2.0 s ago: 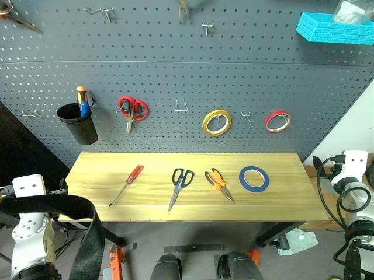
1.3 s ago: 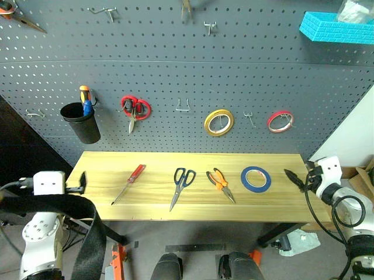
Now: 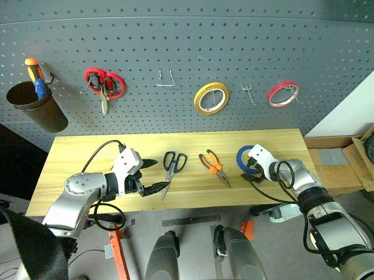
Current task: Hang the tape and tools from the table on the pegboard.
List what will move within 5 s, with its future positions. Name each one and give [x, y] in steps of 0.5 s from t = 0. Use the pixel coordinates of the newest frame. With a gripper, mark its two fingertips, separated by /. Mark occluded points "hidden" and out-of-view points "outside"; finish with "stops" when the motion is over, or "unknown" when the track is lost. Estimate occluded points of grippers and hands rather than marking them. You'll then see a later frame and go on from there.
blue tape roll: [251, 159] [254, 163] [252, 139] [251, 115] [251, 102] [248, 99] [244, 99] [241, 98] [236, 97] stops
orange-handled pliers: [214, 167] [216, 167] [215, 166] [213, 165] [212, 165] [212, 165] [212, 165] [211, 165] [208, 164] [207, 163] [198, 157]
red-handled screwdriver: [111, 167] [113, 167] [112, 168] [110, 169] [109, 170] [109, 170] [108, 170] [108, 170] [105, 172] stops
left gripper: [158, 162]/[170, 183] [160, 163]/[171, 185] [165, 154]/[177, 176] [170, 144]/[183, 166] [177, 131]/[192, 154] [180, 126]/[194, 152] [163, 137]/[174, 163] [145, 152]/[153, 178] [142, 155]/[149, 180] [144, 155]/[151, 179] [135, 152]/[146, 173]
right gripper: [241, 176]/[255, 163] [252, 177]/[257, 170] [246, 154]/[251, 149] [241, 131]/[245, 127] [239, 118]/[243, 115] [234, 115]/[239, 111] [227, 137]/[243, 121] [211, 167]/[226, 152] [203, 171]/[216, 160] [203, 170]/[212, 163] [197, 165]/[204, 161]

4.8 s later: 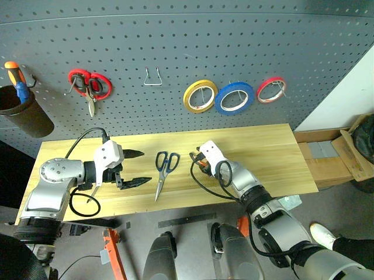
blue tape roll: [235, 98] [235, 99] [235, 98] [241, 93] [247, 89] [250, 88] [252, 88] [252, 88] [247, 87] stops
orange-handled pliers: [205, 164] [188, 148] [160, 76] [136, 28] [132, 23] [146, 41] [158, 50] [159, 50] [154, 51] [149, 51] [149, 52]
blue-handled scissors: [165, 172] [164, 172] [164, 171] [166, 167] [167, 164] [168, 163] [170, 162] [171, 162] [168, 163] stops
red-handled screwdriver: [103, 173] [105, 173] [104, 172] [104, 168] [105, 164] [107, 161] [109, 159] [110, 159] [107, 160] [105, 162] [104, 163]
left gripper: [145, 153]/[153, 178] [121, 150]/[137, 166] [111, 137]/[131, 152] [107, 125]/[130, 140] [110, 121]/[132, 138] [113, 122]/[135, 139] [116, 122]/[138, 139] [119, 142]/[141, 155] [135, 164]/[158, 171] [152, 171]/[173, 173] [155, 168]/[172, 169]
right gripper: [204, 170]/[210, 166] [187, 159]/[193, 154] [158, 94]/[167, 87] [133, 49]/[144, 41] [129, 42]/[140, 36] [144, 59]/[155, 52] [156, 71]/[174, 56] [183, 98]/[203, 77] [205, 142]/[217, 119] [210, 173]/[217, 146] [212, 182]/[216, 152]

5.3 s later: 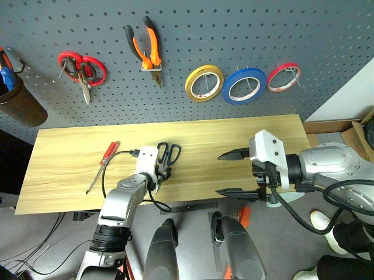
orange-handled pliers: [147, 52] [146, 52] [141, 51] [146, 50] [148, 50] [151, 50] [151, 50] [151, 50] [152, 50] [148, 48] [140, 46]
blue-handled scissors: [165, 164] [157, 159] [140, 151] [111, 123] [97, 110] [83, 97] [80, 94] [84, 91] [87, 84] [79, 84] [69, 85]
left gripper: [158, 169]/[171, 169] [153, 167]/[159, 167] [138, 161]/[143, 163] [114, 138]/[119, 141] [104, 127]/[109, 129] [94, 116]/[100, 118] [91, 116]/[100, 118] [87, 139]/[110, 140] [93, 156]/[117, 156] [98, 149]/[120, 150] [97, 150]/[114, 152]
right gripper: [215, 191]/[217, 158] [215, 183]/[218, 152] [212, 165]/[217, 133] [210, 146]/[216, 113] [210, 141]/[216, 108] [210, 137]/[217, 103] [209, 135]/[215, 101] [204, 138]/[213, 109] [195, 143]/[207, 122] [186, 148]/[200, 127] [184, 144]/[200, 122]

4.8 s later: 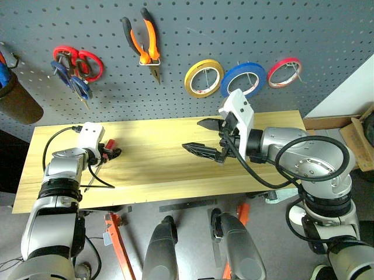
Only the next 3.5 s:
blue tape roll: [243, 81] [237, 78] [242, 79] [251, 89] [251, 91] [249, 92] [247, 96] [236, 101]
orange-handled pliers: [145, 47] [132, 45] [141, 44] [163, 54] [166, 57] [165, 58] [169, 62] [162, 71]
blue-handled scissors: [74, 83] [61, 87] [72, 84] [97, 85] [101, 85] [100, 86] [107, 88] [105, 96]
red-handled screwdriver: [102, 161] [93, 168] [55, 142] [12, 83] [10, 65] [23, 78] [40, 85] [39, 97]
left gripper: [99, 148]/[121, 150] [94, 153]/[103, 154] [54, 128]/[61, 128] [9, 71]/[10, 72] [0, 54]/[10, 52] [0, 41]/[4, 34] [0, 8]/[14, 6] [105, 105]/[131, 110]
right gripper: [182, 145]/[197, 123] [189, 142]/[204, 120] [188, 136]/[199, 107] [181, 123]/[191, 90] [180, 119]/[190, 87] [180, 117]/[189, 85] [179, 106]/[190, 72] [198, 119]/[211, 87]

